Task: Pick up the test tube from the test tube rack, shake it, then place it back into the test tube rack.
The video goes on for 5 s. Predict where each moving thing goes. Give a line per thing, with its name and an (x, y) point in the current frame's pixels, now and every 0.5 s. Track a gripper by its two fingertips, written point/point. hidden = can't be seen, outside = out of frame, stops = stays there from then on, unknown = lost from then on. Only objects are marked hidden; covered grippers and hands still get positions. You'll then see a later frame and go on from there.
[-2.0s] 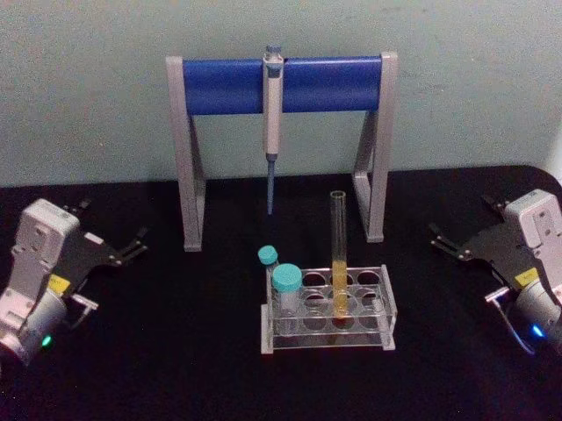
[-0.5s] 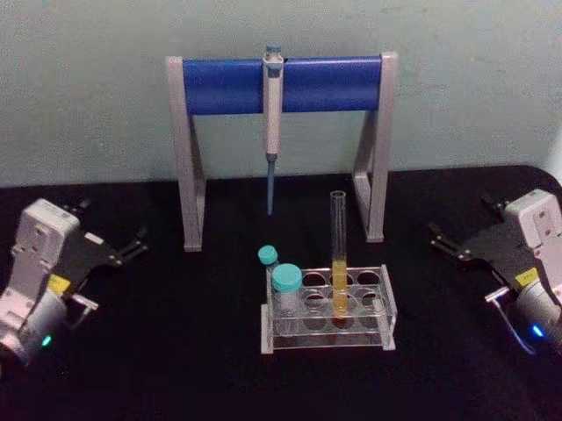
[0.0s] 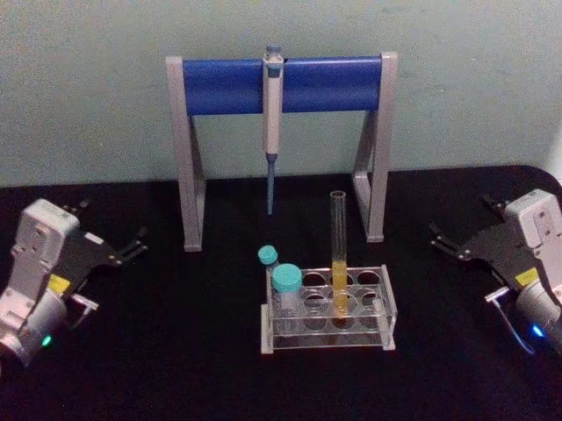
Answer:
glass test tube with yellow liquid: (339, 260) (339, 260) (339, 260) (339, 260) (339, 260) (339, 260) (339, 260) (339, 260) (339, 259) (340, 258) (344, 249)
robot's right gripper: (436, 225)/(486, 197) (425, 225)/(475, 197) (393, 233)/(441, 203) (362, 241)/(408, 212) (334, 253)/(375, 222) (317, 248)/(356, 219) (311, 241)/(350, 213) (312, 240)/(348, 214) (321, 233)/(339, 220) (327, 231)/(336, 224) (333, 224)/(342, 218)

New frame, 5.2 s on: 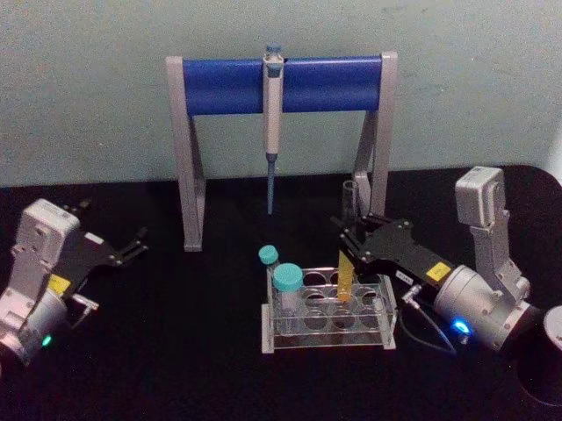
glass test tube with yellow liquid: (347, 244) (344, 218) (341, 191) (354, 191) (375, 194) (348, 213) (335, 196) (348, 186) (359, 199) (369, 218) (345, 205)
robot's right gripper: (336, 219)/(346, 212) (337, 194)/(347, 186) (330, 169)/(340, 161) (327, 165)/(337, 157) (364, 169)/(375, 162) (339, 196)/(349, 188) (320, 172)/(330, 165) (340, 162)/(350, 155) (362, 166)/(373, 159) (359, 193)/(370, 186) (317, 193)/(327, 185)

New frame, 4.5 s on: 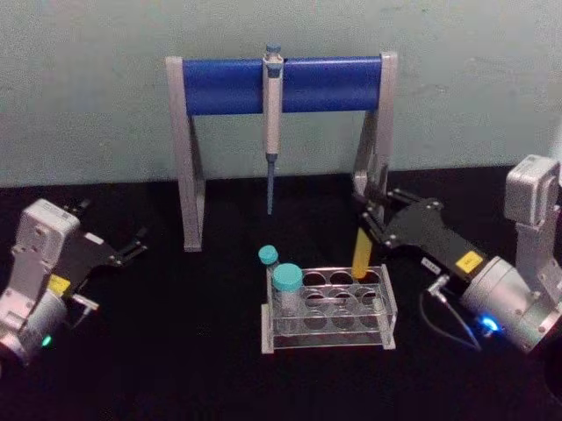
glass test tube with yellow liquid: (369, 218) (345, 205) (339, 197) (357, 195) (372, 198) (364, 219) (335, 209) (350, 189) (356, 182) (356, 182) (355, 192)
robot's right gripper: (359, 193)/(370, 186) (317, 193)/(327, 185) (333, 170)/(343, 162) (344, 167)/(355, 160) (369, 174)/(380, 167) (354, 199)/(365, 191) (319, 183)/(329, 175) (337, 159)/(348, 153) (349, 158)/(360, 151) (348, 157)/(359, 151) (344, 165)/(354, 158)

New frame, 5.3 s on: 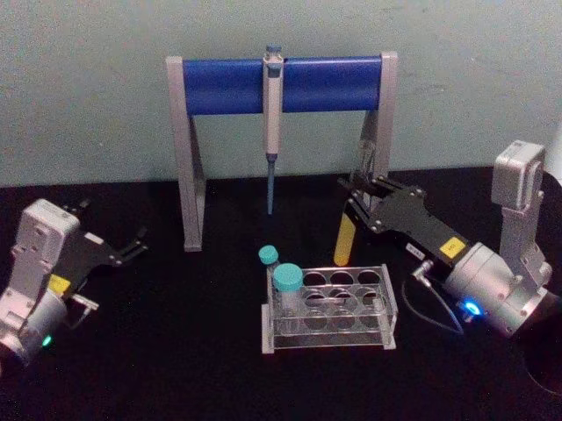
glass test tube with yellow liquid: (354, 203) (355, 219) (354, 226) (350, 236) (348, 245) (345, 255) (342, 264) (342, 263) (338, 260) stops
robot's right gripper: (344, 179)/(355, 172) (344, 195)/(355, 188) (343, 202)/(353, 195) (340, 209)/(350, 202) (336, 220)/(346, 212) (334, 230)/(344, 223) (332, 236)/(342, 229) (332, 236)/(342, 229) (322, 241)/(349, 222) (316, 247)/(357, 218) (316, 247)/(357, 218)

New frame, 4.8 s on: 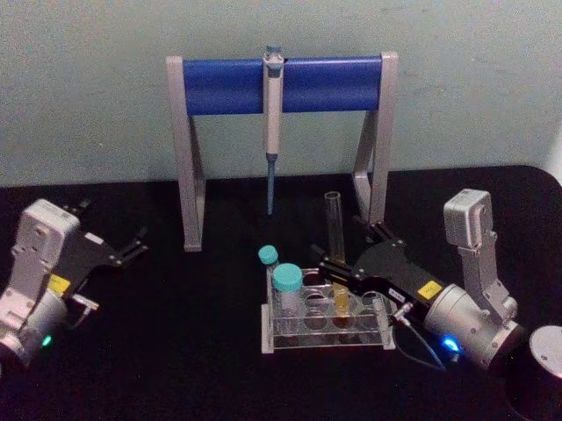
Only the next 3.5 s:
robot's right gripper: (316, 247)/(357, 218) (326, 249)/(368, 221) (386, 251)/(433, 229) (413, 265)/(464, 249) (401, 288)/(450, 271) stops

